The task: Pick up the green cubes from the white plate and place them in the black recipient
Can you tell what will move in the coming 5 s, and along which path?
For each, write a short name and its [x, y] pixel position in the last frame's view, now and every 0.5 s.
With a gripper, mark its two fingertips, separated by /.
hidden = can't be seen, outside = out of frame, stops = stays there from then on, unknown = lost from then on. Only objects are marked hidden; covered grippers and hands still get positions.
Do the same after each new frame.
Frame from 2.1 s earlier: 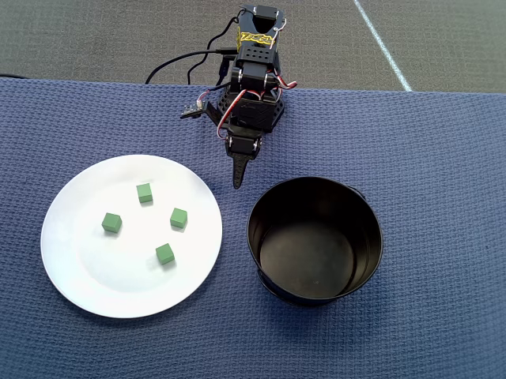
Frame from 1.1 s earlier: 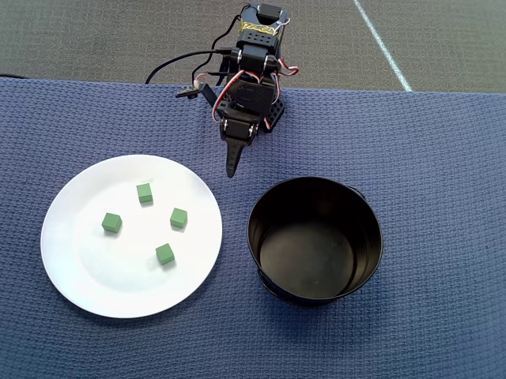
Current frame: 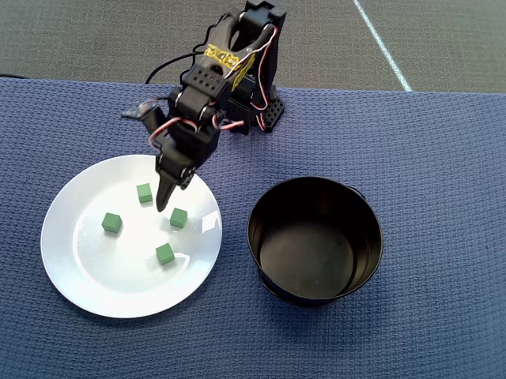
green cube: [179, 218] [178, 219] [178, 220] [178, 220] [216, 221] [255, 221] [293, 222] [294, 239] [295, 255] [295, 262] [295, 262]
gripper: [182, 193]/[168, 207] [180, 205]/[173, 223] [178, 211]/[174, 230] [176, 215]/[174, 219] [173, 207]/[172, 209] [197, 171]/[196, 174] [289, 218]/[289, 220] [302, 229]/[308, 258] [239, 212]/[240, 244] [167, 181]/[178, 212] [141, 178]/[152, 207]

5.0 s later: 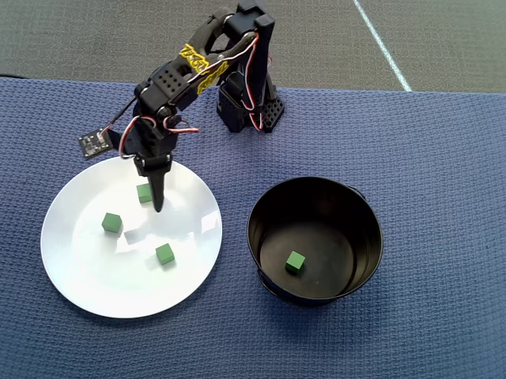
green cube: [295, 262] [295, 262] [295, 262] [295, 262] [295, 262] [295, 262] [295, 262] [295, 262] [296, 263] [303, 266] [310, 269]
green cube: [145, 193] [145, 193] [145, 193] [145, 193] [145, 193] [144, 189] [154, 174] [242, 178] [283, 205] [281, 214] [279, 223]
gripper: [141, 178]/[152, 207] [137, 179]/[147, 208] [136, 185]/[143, 211] [136, 187]/[142, 211] [142, 188]/[147, 209] [142, 187]/[142, 190] [146, 175]/[145, 177] [252, 175]/[251, 177] [289, 209]/[289, 211] [298, 208]/[302, 230] [247, 188]/[244, 213]

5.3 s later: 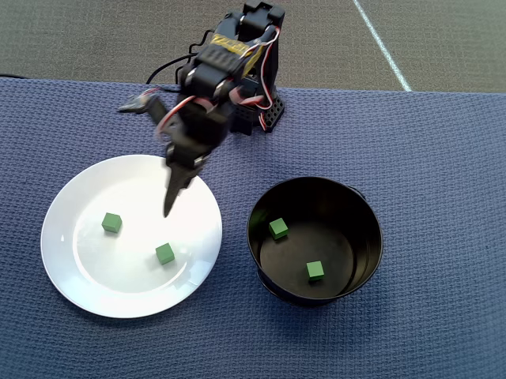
green cube: [315, 271] [315, 271] [315, 271] [315, 271] [315, 271] [315, 271] [315, 271] [315, 273] [315, 286] [315, 294] [315, 294]
green cube: [164, 253] [164, 253] [164, 253] [164, 253] [164, 252] [173, 226] [245, 188] [306, 223] [313, 231] [317, 236] [317, 236]
gripper: [182, 193]/[167, 216] [164, 219]/[166, 249] [162, 230]/[180, 256] [159, 246]/[175, 272] [162, 247]/[163, 250] [161, 219]/[161, 222] [248, 186]/[249, 188] [311, 219]/[312, 221] [281, 206]/[295, 231] [155, 202]/[139, 230] [137, 216]/[115, 248]

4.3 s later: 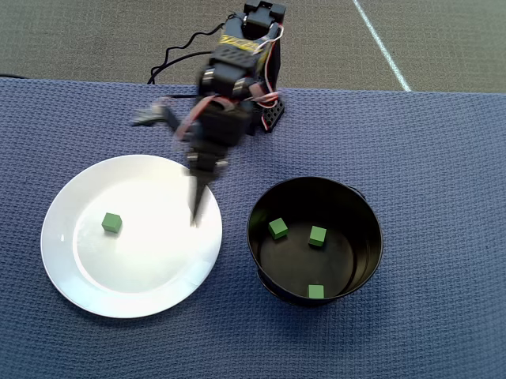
green cube: [111, 223] [111, 223] [111, 223] [112, 223] [112, 223] [112, 223] [114, 219] [103, 194] [254, 221] [304, 253] [302, 243]
gripper: [196, 202]/[191, 230] [138, 209]/[117, 239] [137, 217]/[123, 252] [124, 214]/[112, 248] [115, 213]/[103, 244] [115, 214]/[103, 241] [114, 213]/[113, 216] [105, 192]/[103, 194] [246, 218]/[246, 220] [306, 213]/[315, 230] [271, 174]/[272, 176]

